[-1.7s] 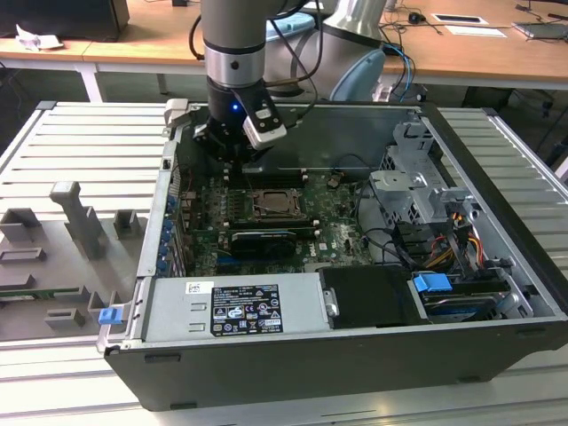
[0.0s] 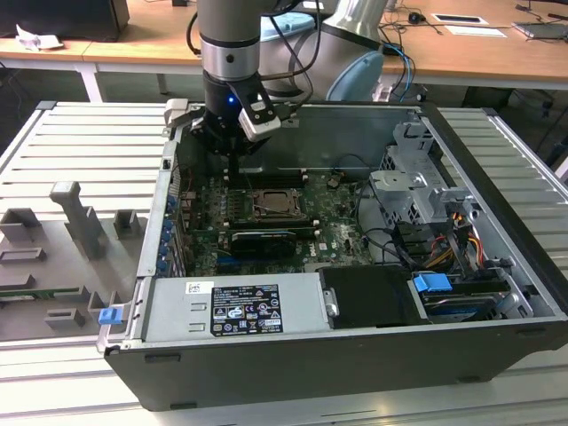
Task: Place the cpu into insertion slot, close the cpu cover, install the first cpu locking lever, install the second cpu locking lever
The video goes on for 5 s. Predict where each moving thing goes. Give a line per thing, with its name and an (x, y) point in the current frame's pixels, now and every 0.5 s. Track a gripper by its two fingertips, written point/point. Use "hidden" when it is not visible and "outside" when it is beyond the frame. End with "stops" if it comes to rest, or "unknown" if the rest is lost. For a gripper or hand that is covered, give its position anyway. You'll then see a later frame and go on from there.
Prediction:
metal cpu locking lever: (248, 181) (248, 181) (249, 181) (250, 180) (253, 180) (256, 180) (261, 180) (265, 181) (270, 182) stops
gripper: (234, 174)/(234, 174) (235, 174)/(234, 174) (237, 174)/(237, 174) (242, 174)/(242, 174) (248, 174)/(248, 174) (252, 174)/(251, 174) (254, 174)/(254, 174) (257, 174)/(257, 174) stops

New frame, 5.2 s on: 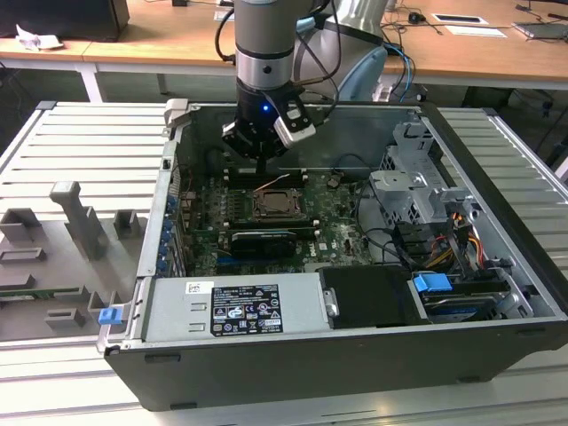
gripper: (261, 176)/(261, 176) (261, 177)/(261, 177) (262, 178)/(262, 178) (268, 180)/(268, 180) (278, 183)/(278, 183) (281, 185)/(281, 185) stops

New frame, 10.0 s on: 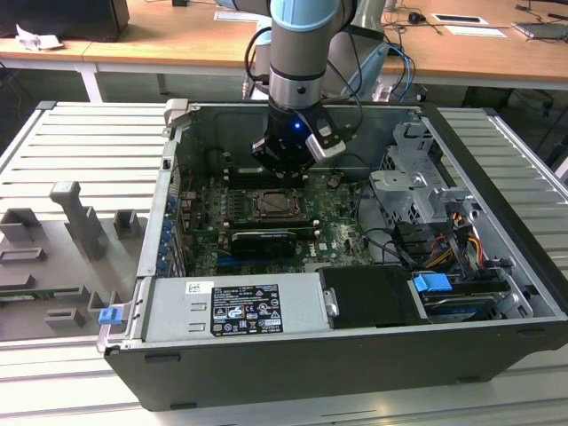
gripper: (286, 188)/(286, 188) (286, 188)/(286, 188) (287, 179)/(287, 179) (287, 182)/(287, 182) (288, 184)/(288, 184) (288, 182)/(288, 182) (289, 186)/(289, 186) (290, 187)/(289, 187) (290, 191)/(290, 191) (290, 195)/(290, 195) (290, 200)/(290, 200)

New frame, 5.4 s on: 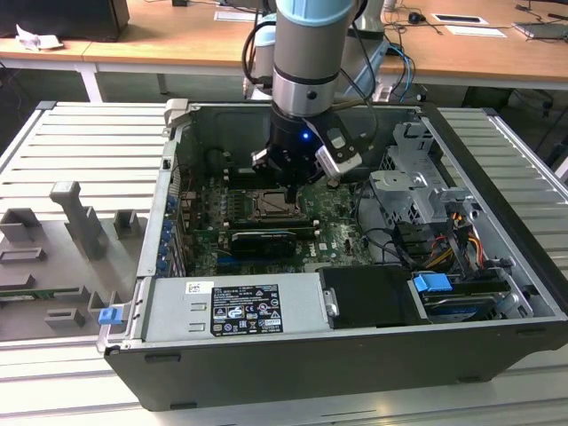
gripper: (290, 203)/(290, 203) (289, 205)/(289, 205) (288, 206)/(288, 206) (286, 208)/(286, 208) (285, 209)/(285, 209) (277, 210)/(276, 210) (270, 214)/(269, 214) (268, 217)/(268, 217) stops

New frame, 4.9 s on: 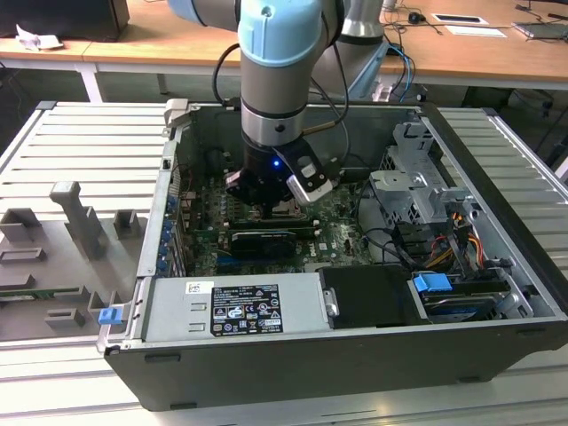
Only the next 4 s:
gripper: (266, 218)/(265, 218) (262, 220)/(262, 220) (257, 221)/(257, 221) (257, 223)/(256, 223) stops

